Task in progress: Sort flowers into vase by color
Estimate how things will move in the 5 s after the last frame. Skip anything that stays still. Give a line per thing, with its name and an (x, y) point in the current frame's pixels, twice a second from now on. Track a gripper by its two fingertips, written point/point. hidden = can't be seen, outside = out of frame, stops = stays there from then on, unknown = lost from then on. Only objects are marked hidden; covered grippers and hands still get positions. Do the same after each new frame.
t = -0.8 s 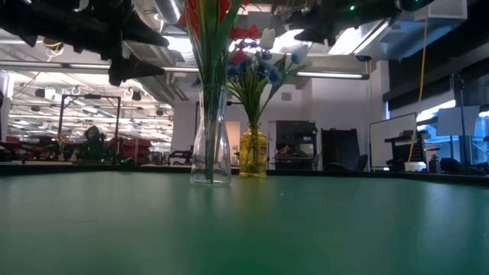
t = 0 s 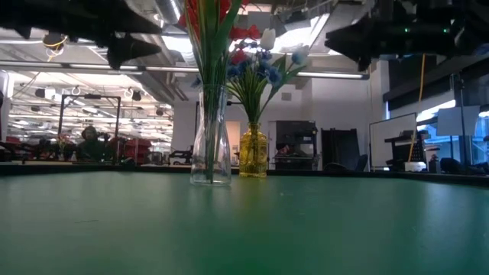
robot's left gripper: (161, 47)/(161, 29) (154, 53)/(153, 53) (146, 55)/(146, 55) (139, 55)/(139, 55) (135, 60)/(135, 60) (126, 57)/(126, 57) (126, 61)/(126, 61) stops
robot's right gripper: (325, 35)/(325, 43) (330, 62)/(330, 62) (348, 67)/(348, 67) (370, 65)/(370, 65) (377, 64)/(377, 64) (391, 52)/(391, 52) (390, 62)/(390, 62) (388, 71)/(387, 72) stops

